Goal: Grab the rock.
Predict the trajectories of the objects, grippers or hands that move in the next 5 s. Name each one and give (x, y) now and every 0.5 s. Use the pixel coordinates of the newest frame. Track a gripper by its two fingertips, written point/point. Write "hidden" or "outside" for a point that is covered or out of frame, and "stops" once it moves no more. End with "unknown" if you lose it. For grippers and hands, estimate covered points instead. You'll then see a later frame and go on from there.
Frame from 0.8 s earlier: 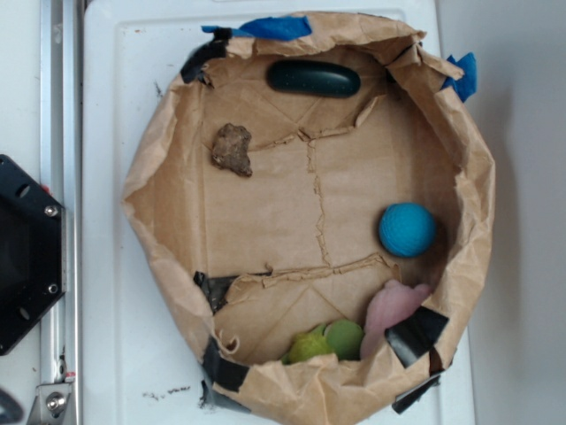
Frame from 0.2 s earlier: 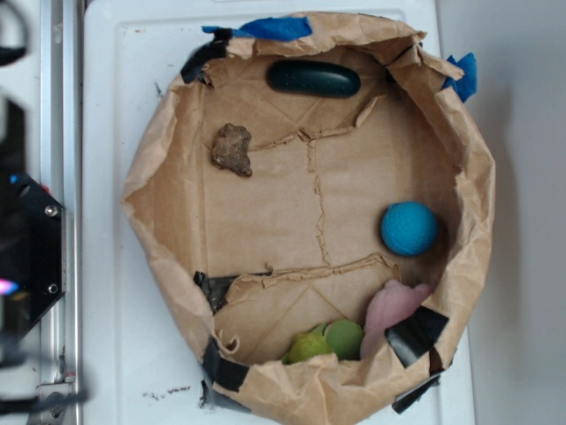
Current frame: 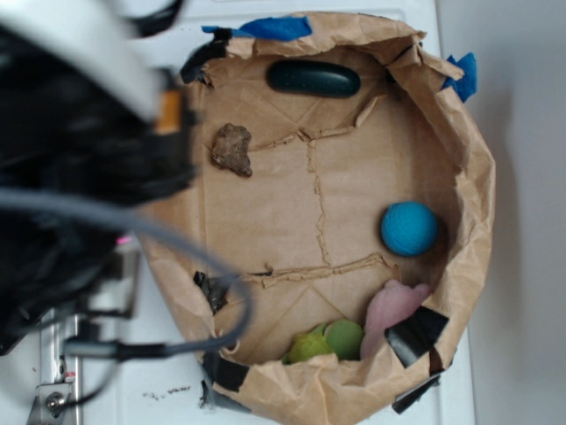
brown rock: (232, 150) (232, 150) (232, 150) hidden hidden hidden (243, 166) (240, 165) (237, 165) (235, 165) (233, 166)
robot's right gripper: (140, 144)/(123, 277) (339, 121)/(312, 221) (291, 124)/(260, 202) (267, 121)/(236, 192) (258, 108)/(223, 171) (249, 112)/(215, 171) (223, 131)/(194, 183) (208, 139)/(177, 201) (198, 164)/(180, 198) (210, 143)/(182, 200) (232, 120)/(202, 189)

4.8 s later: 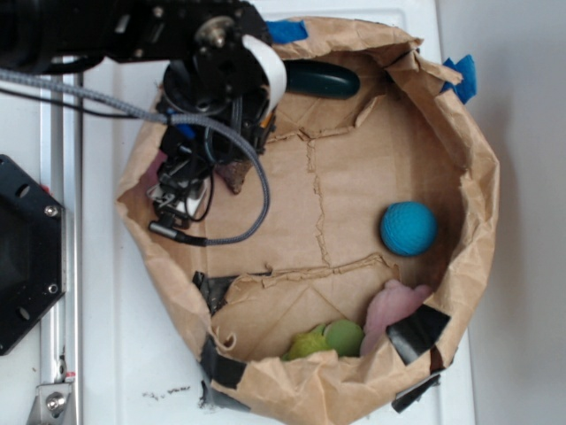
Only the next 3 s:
robot's right gripper: (226, 129)/(195, 197) (240, 117)/(212, 185) (258, 133)/(227, 199) (256, 140)/(224, 204) (264, 139)/(238, 196) (264, 141)/(241, 193) (285, 139)/(267, 205)

